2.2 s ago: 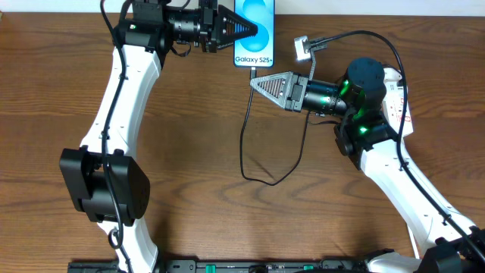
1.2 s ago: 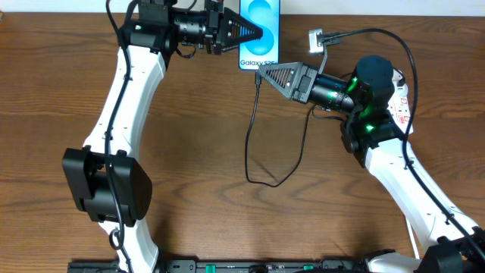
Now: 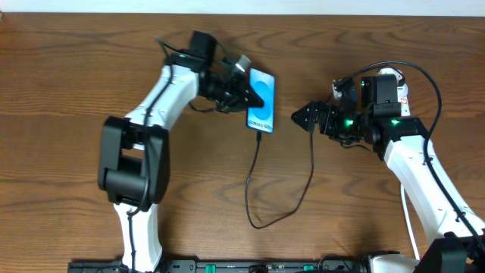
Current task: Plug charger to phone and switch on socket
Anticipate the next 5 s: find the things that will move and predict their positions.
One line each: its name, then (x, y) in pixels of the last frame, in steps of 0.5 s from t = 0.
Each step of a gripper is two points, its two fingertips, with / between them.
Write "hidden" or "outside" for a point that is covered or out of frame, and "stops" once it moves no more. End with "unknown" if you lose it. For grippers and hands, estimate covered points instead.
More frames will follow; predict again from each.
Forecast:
blue-screen Galaxy smartphone: (261, 101) (264, 113) (261, 115) (260, 116) (258, 118) stops
black charger cable: (312, 152) (320, 156) stops
robot's left gripper: (264, 106)/(264, 106) (263, 114)/(264, 114) (263, 119)/(263, 119) (258, 121)/(263, 120) (242, 118)/(265, 116) (205, 118)/(233, 119) (172, 76)/(206, 76) stops
robot's right gripper: (294, 117)/(319, 126) (297, 119)/(323, 128) (298, 119)/(324, 128) (298, 119)/(324, 128) (303, 122)/(331, 132) (308, 128)/(339, 136) (379, 87)/(419, 106) (426, 88)/(457, 113) (417, 96)/(444, 120) (413, 96)/(437, 121) (410, 99)/(433, 125)

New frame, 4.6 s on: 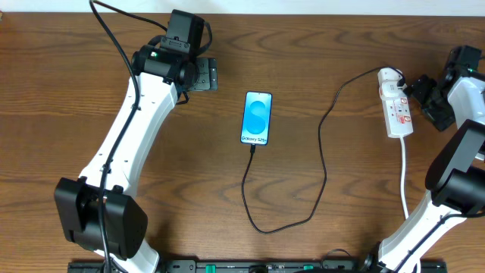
robot's right gripper: (413, 95)/(437, 121) (409, 98)/(431, 125) (408, 99)/(428, 126) (407, 100)/(428, 127) (403, 101)/(424, 128) (401, 110)/(425, 138) (391, 116)/(420, 143) (358, 141)/(395, 156) (357, 159)/(394, 174) (356, 164)/(394, 179) (346, 163)/(384, 165)

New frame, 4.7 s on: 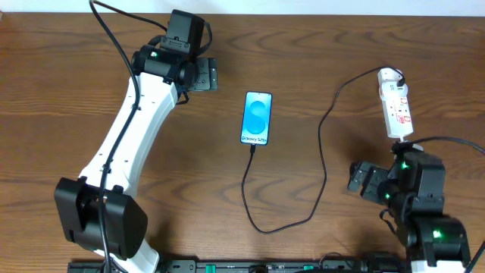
robot's left gripper: (172, 76)/(206, 76) (172, 76)/(206, 76) (172, 76)/(206, 76) (172, 76)/(206, 76) (172, 76)/(206, 76) (172, 76)/(206, 76) (172, 76)/(206, 76) (168, 86)/(203, 87) (160, 115)/(194, 116) (143, 142)/(179, 144) (135, 154)/(171, 158)
robot's right gripper: (353, 165)/(391, 177) (343, 161)/(382, 160) (339, 157)/(380, 149) (340, 158)/(382, 152) (343, 157)/(385, 153) stops

